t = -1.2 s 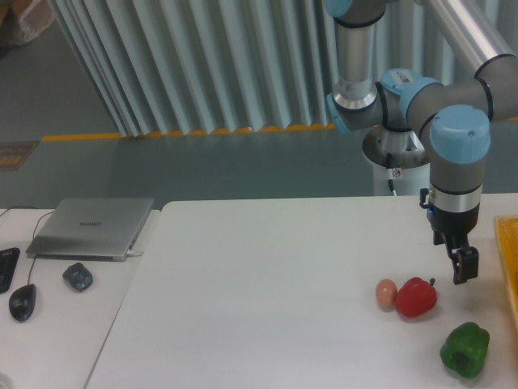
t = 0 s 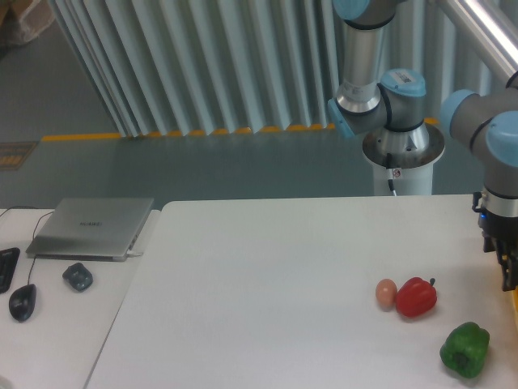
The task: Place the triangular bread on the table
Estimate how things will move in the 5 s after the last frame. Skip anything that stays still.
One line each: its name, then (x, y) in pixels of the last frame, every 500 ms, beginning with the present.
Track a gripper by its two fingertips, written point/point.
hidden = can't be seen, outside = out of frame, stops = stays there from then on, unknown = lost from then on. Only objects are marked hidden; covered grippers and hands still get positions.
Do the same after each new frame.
triangular bread: hidden hidden hidden hidden hidden hidden hidden (488, 268) (457, 263) (439, 257) (439, 273)
gripper: (513, 288)/(494, 252) outside outside outside outside outside outside outside/(514, 252) (466, 264)/(457, 250) (447, 255)/(441, 240) (450, 274)/(436, 237)

